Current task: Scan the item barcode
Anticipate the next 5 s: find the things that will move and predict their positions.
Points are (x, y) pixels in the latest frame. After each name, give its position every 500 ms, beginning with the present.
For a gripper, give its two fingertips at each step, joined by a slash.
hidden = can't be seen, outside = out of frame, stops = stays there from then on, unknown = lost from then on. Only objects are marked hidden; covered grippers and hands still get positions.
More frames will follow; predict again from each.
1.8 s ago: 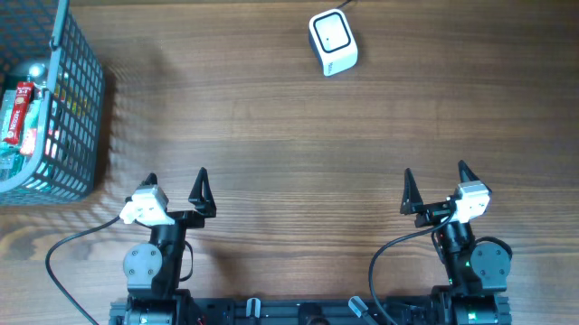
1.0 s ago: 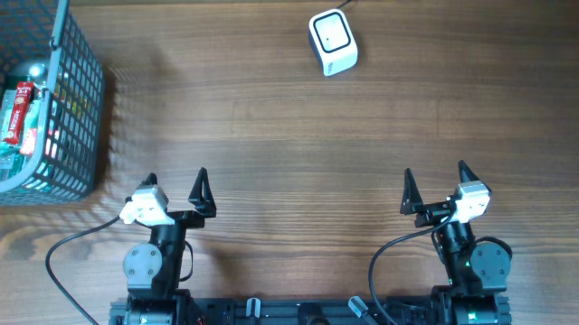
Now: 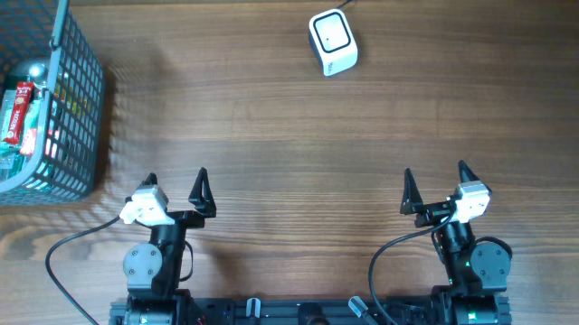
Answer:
robot's left gripper: (158, 174)/(201, 170) (154, 167)/(198, 165) (125, 157)/(182, 168) (19, 230)/(112, 262) outside/(100, 189) (66, 69)/(149, 86) (58, 67)/(76, 65) (30, 47)/(55, 37) (3, 62)/(36, 45) outside outside/(10, 91)

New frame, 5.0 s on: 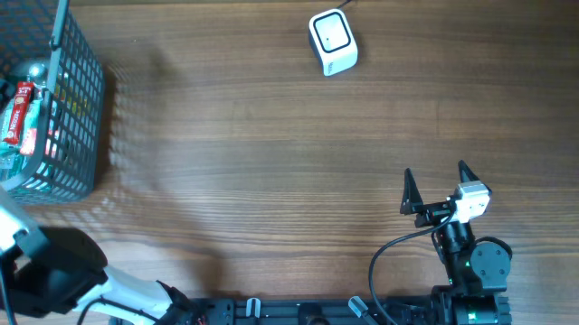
small red and white packet: (30, 141) hidden hidden hidden hidden hidden hidden hidden (72, 67) hidden hidden
robot's left gripper: outside/(10, 91) (14, 151)/(41, 113) (35, 160)/(59, 124) (45, 165)/(67, 132) (50, 166)/(69, 136) (53, 164)/(69, 139) (52, 161)/(64, 142) outside (31, 81)/(53, 61) (212, 104)/(238, 99) (318, 132)/(342, 134)

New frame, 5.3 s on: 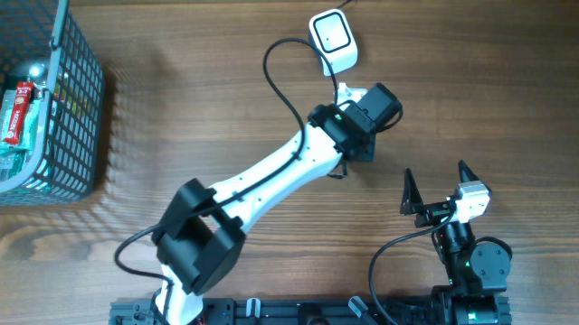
robot's left gripper: (339, 141)/(362, 143) (354, 150)/(377, 151) (352, 159)/(386, 161) (353, 152)/(398, 156) (321, 101)/(369, 101) (340, 140)/(377, 144) (351, 155)/(384, 160) (359, 161)/(374, 164) (337, 169)/(356, 173) (336, 159)/(373, 166) (348, 143)/(387, 150)

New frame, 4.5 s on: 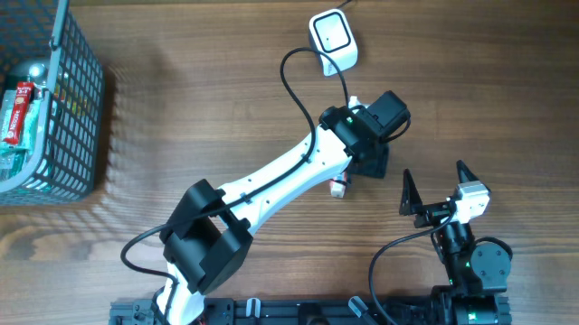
jar with green lid: hidden hidden (371, 156) (371, 156) (371, 156) hidden hidden hidden hidden (380, 175) (380, 175)
robot's left gripper: (339, 157)/(375, 164) (350, 141)/(388, 148) (359, 137)/(395, 148) (366, 143)/(394, 155) (365, 150)/(392, 162) (361, 154)/(393, 169) (370, 140)/(398, 158) (370, 149)/(391, 164) (371, 165)/(396, 177) (366, 146)/(403, 164) (351, 132)/(389, 149)

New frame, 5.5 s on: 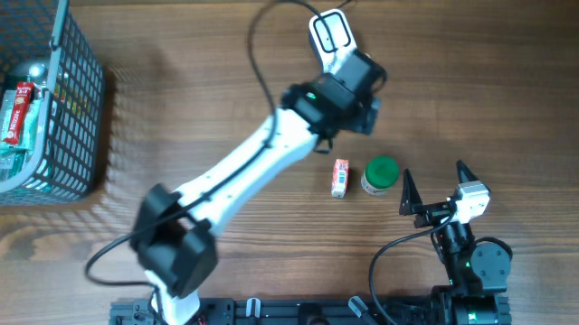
yellow bottle with silver cap: (56, 88) (56, 88) (56, 88) (56, 88) (56, 88) (58, 94) (45, 87) (28, 76) (107, 82) (186, 89) (285, 117)
robot's left gripper: (325, 98)/(367, 108) (178, 9)/(234, 0) outside/(20, 1) (1, 83)/(32, 50) (29, 103)/(54, 73) (40, 105)/(58, 83) (41, 103)/(52, 91) outside/(2, 52) outside (143, 47)/(160, 42) (274, 83)/(288, 83)

